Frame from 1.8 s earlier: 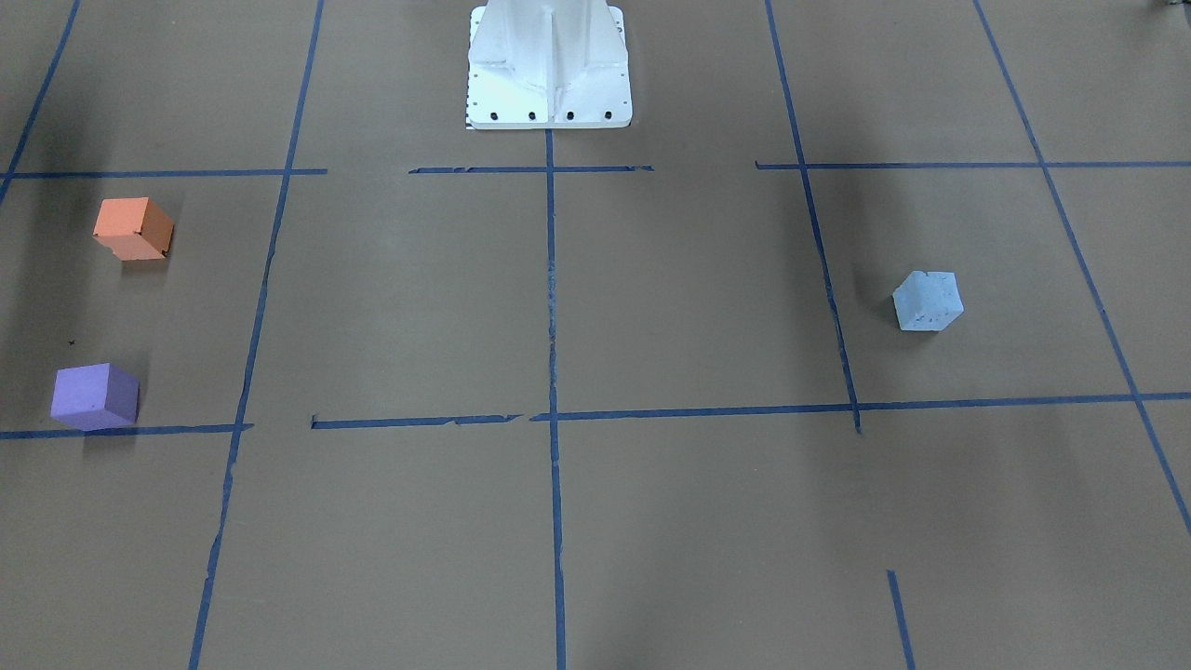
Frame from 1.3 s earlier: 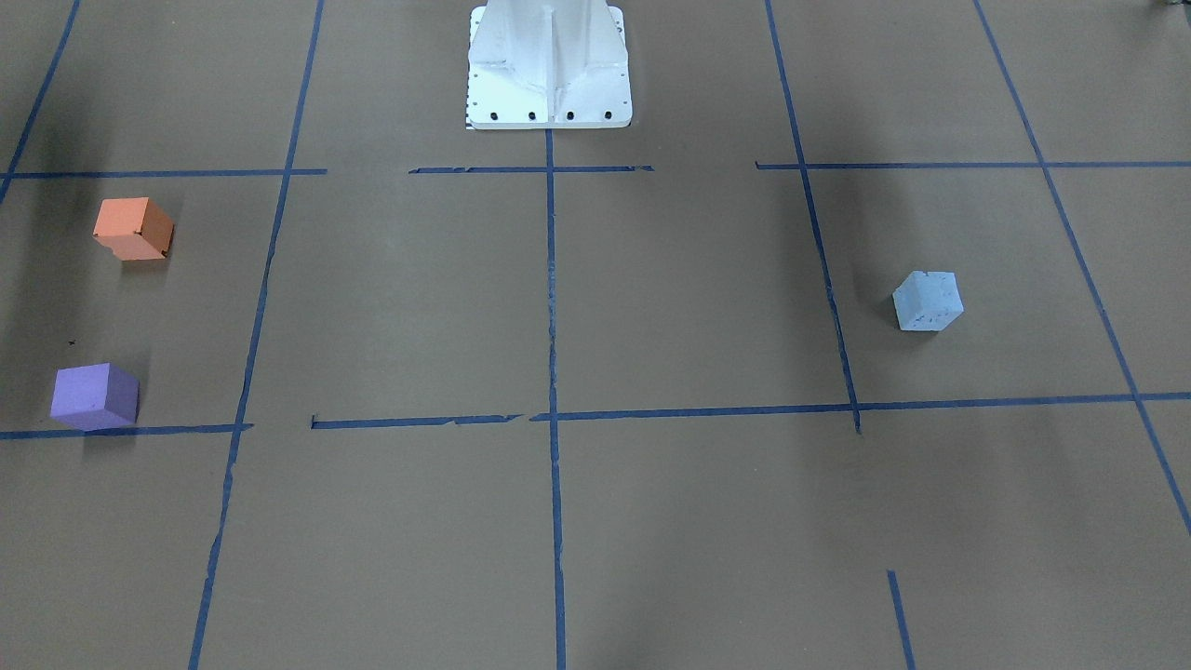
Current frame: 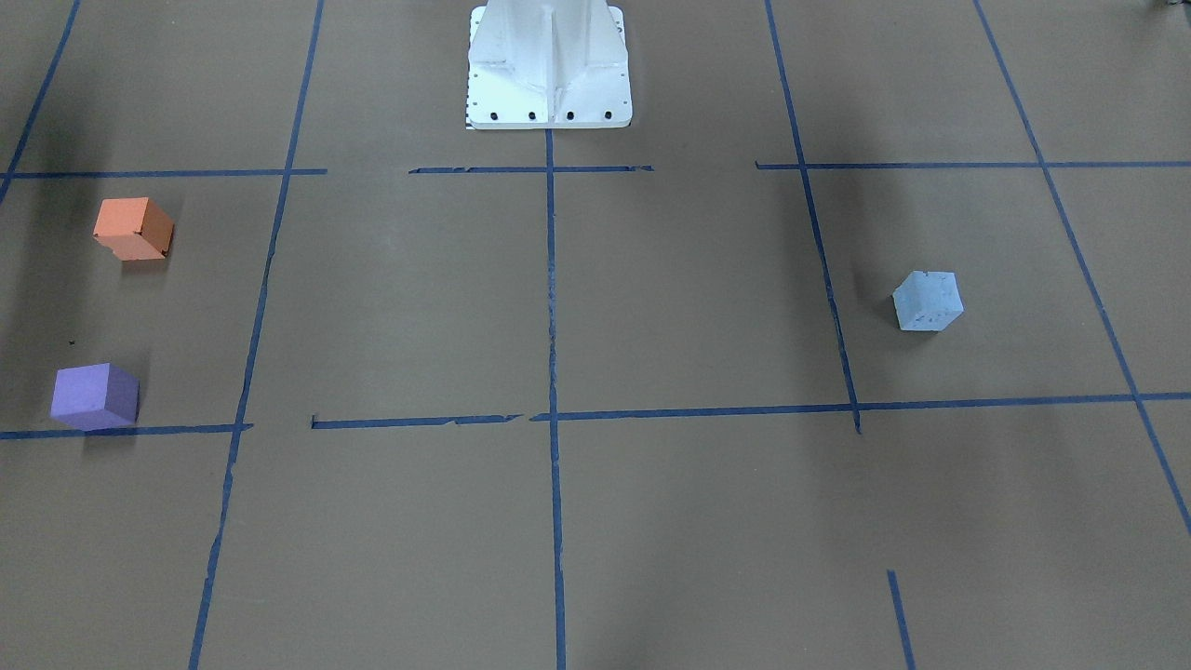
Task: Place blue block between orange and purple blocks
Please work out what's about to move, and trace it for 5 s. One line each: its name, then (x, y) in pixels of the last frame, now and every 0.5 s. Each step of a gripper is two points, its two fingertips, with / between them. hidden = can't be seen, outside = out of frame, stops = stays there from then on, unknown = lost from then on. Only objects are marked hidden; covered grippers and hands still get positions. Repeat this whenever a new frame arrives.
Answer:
light blue block: (927, 301) (927, 301) (927, 301) (927, 301) (927, 301) (925, 302) (916, 303) (830, 294) (678, 278) (608, 291) (552, 309)
robot's left gripper: outside outside outside (1153, 255)/(1091, 251) (1020, 288)/(959, 290) (960, 296)/(899, 298) (944, 297)/(885, 298) (886, 300)/(850, 300) (690, 268)/(652, 267) (590, 289)/(556, 289) (562, 302)/(529, 301)
robot's right gripper: outside outside outside outside outside outside outside outside (35, 229)/outside (133, 237)/(68, 248) (228, 246)/(164, 257)

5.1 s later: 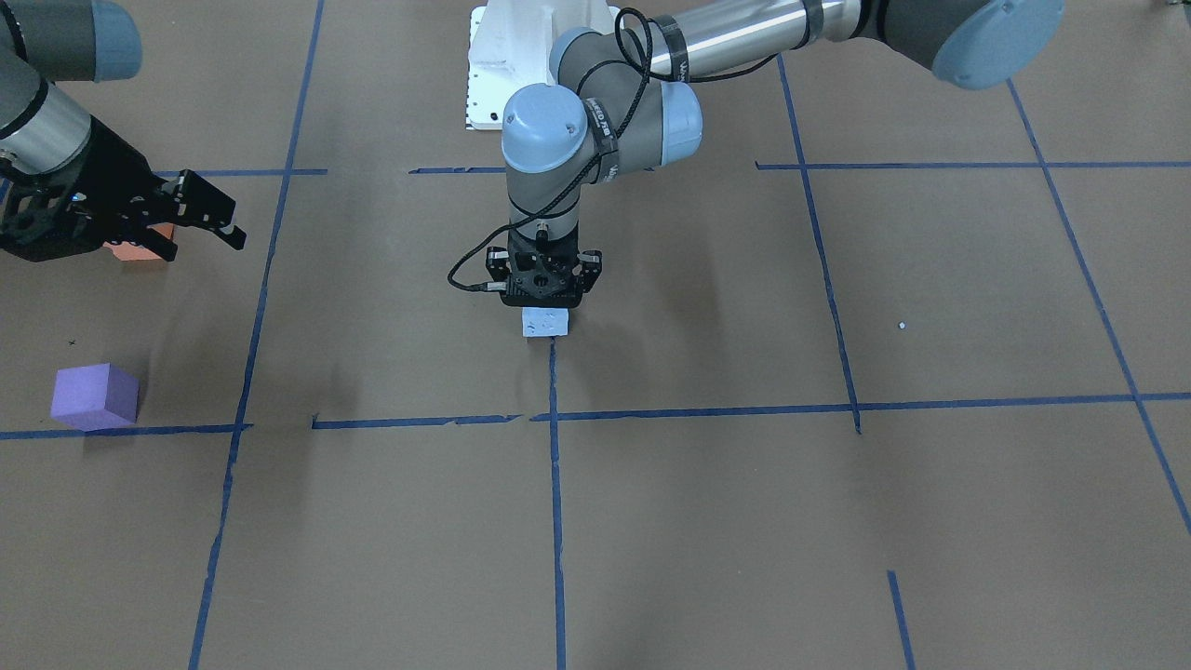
light blue block: (545, 311) (542, 313) (542, 313) (542, 313) (542, 313) (542, 313) (464, 309) (355, 301) (169, 283) (49, 275) (88, 293)
robot's left gripper: (562, 303)/(526, 301) (584, 297)/(517, 291) (701, 265)/(632, 257) (766, 240)/(698, 232) (771, 239)/(702, 231) (771, 239)/(703, 231) (802, 242)/(734, 235) (946, 241)/(872, 230) (1097, 235)/(1019, 219) (1134, 229)/(1056, 215) (1136, 228)/(1058, 214)
robot's right gripper: (240, 246)/(176, 257) (400, 261)/(337, 268) (521, 286)/(458, 286) (593, 320)/(527, 313) (582, 319)/(515, 315) (575, 314)/(512, 311) (545, 323)/(506, 322) (372, 294)/(328, 297) (112, 261)/(65, 267) (74, 279)/(30, 283) (118, 301)/(77, 304)

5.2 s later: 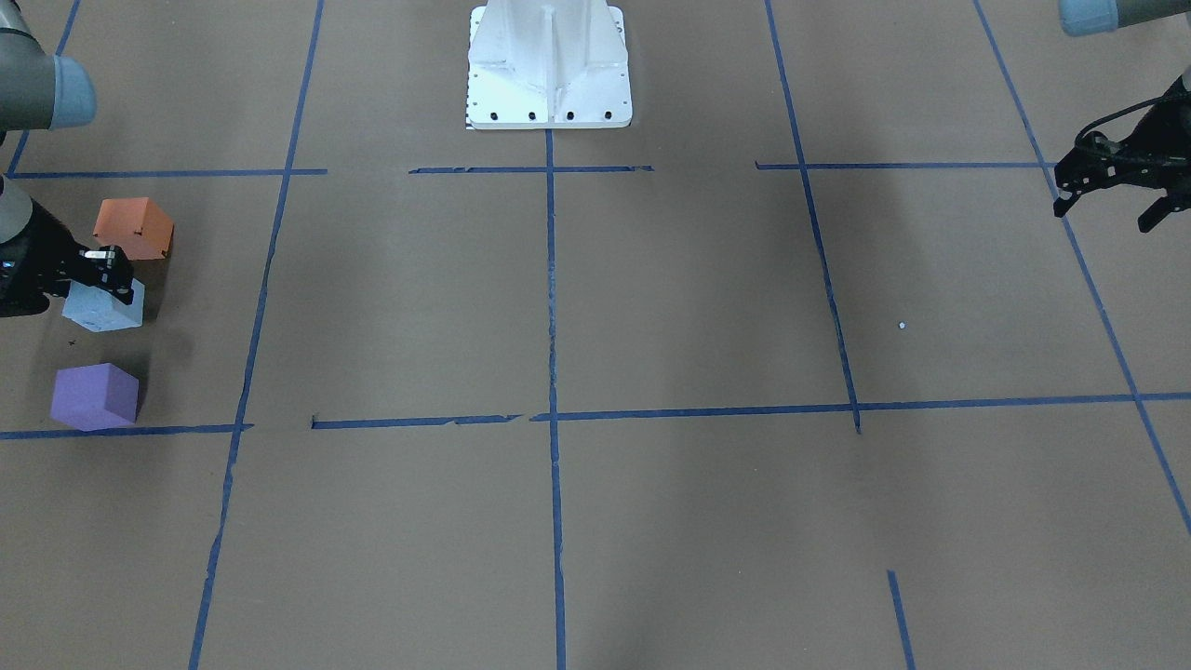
robot's left gripper: (1137, 227)/(1059, 214) (1137, 226)/(1059, 212) (1137, 225)/(1059, 212) (1140, 225)/(1061, 211) (1146, 224)/(1067, 211) outside/(1152, 206) outside outside outside outside outside
robot's right gripper: (128, 301)/(88, 304) (142, 303)/(102, 306) (157, 303)/(95, 309) (134, 298)/(62, 306) (21, 284)/outside outside outside outside outside stops

